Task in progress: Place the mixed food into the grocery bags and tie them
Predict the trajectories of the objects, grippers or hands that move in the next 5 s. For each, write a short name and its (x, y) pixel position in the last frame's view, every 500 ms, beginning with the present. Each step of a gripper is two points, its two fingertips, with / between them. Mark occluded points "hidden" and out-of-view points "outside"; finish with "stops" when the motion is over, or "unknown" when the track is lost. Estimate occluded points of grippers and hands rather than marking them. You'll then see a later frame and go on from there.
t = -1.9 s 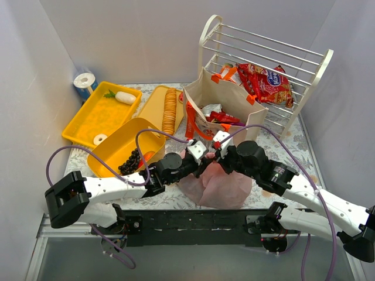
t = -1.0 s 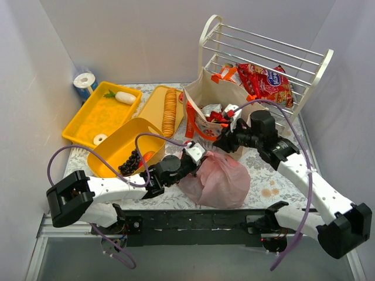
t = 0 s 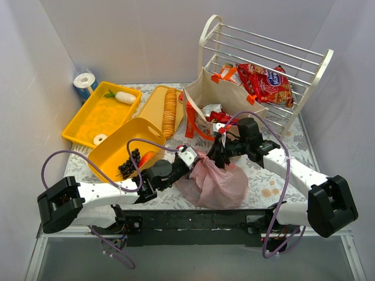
robot's left gripper: (200, 156)/(201, 156) (203, 158)/(203, 158) (203, 159)/(205, 161) (190, 139)/(208, 148) (196, 161)/(209, 164) (200, 151)/(206, 152) (193, 154)/(201, 155) (202, 160)/(211, 162) (201, 157)/(211, 157) (203, 149)/(209, 150) (200, 150)/(200, 150)
robot's right gripper: (203, 165)/(203, 160) (202, 168)/(202, 160) (203, 163)/(203, 163) (209, 156)/(209, 156) (211, 156)/(211, 156) (211, 156)/(211, 156) (211, 156)/(211, 156) (211, 156)/(211, 156) (211, 155)/(211, 155) (211, 155)/(211, 155) (217, 152)/(217, 152)

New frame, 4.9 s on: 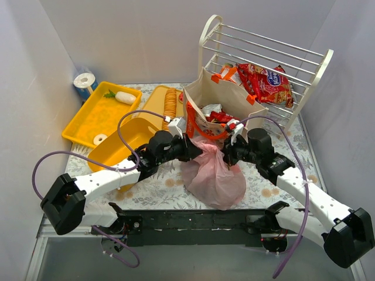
pink plastic bag: (213, 176) (215, 170) (214, 164) (213, 163) (213, 162) (213, 162) (214, 163) (214, 164) (213, 164) (213, 164) (211, 166)
robot's left gripper: (201, 150)/(202, 150) (191, 147)/(192, 147) (185, 145)/(185, 145) (176, 156)/(177, 156) (171, 156)/(172, 156) (170, 156)/(170, 156) (170, 155)/(170, 155) (158, 136)/(176, 137) (152, 115)/(169, 113) (150, 120)/(167, 119) (149, 120)/(167, 120)
robot's right gripper: (216, 153)/(216, 153) (229, 148)/(229, 148) (241, 143)/(241, 143) (242, 152)/(242, 152) (245, 150)/(245, 150) (246, 150)/(246, 150) (246, 150)/(246, 150) (245, 145)/(262, 143) (212, 150)/(226, 138) (203, 158)/(217, 143) (207, 160)/(212, 154)

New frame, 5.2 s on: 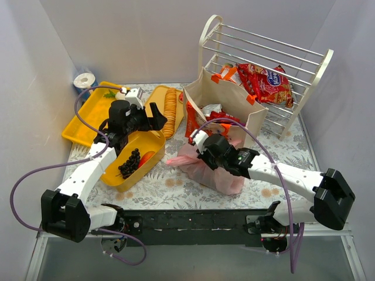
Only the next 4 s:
pink plastic bag: (210, 167) (201, 136) (219, 91) (226, 82) (225, 96) (218, 105) stops
robot's left gripper: (149, 119)/(167, 119) (149, 119)/(167, 119) (150, 119)/(167, 120) (159, 116)/(174, 115) (181, 100)/(194, 97) (195, 108)/(196, 108) (195, 107)/(196, 107) (171, 97)/(187, 95) (129, 99)/(147, 94)
robot's right gripper: (205, 158)/(205, 158) (193, 127)/(193, 127) (225, 61)/(225, 61) (220, 81)/(220, 81) (232, 90)/(232, 90) (215, 102)/(215, 102) (218, 108)/(218, 108) (212, 105)/(228, 96) (237, 101)/(257, 94)

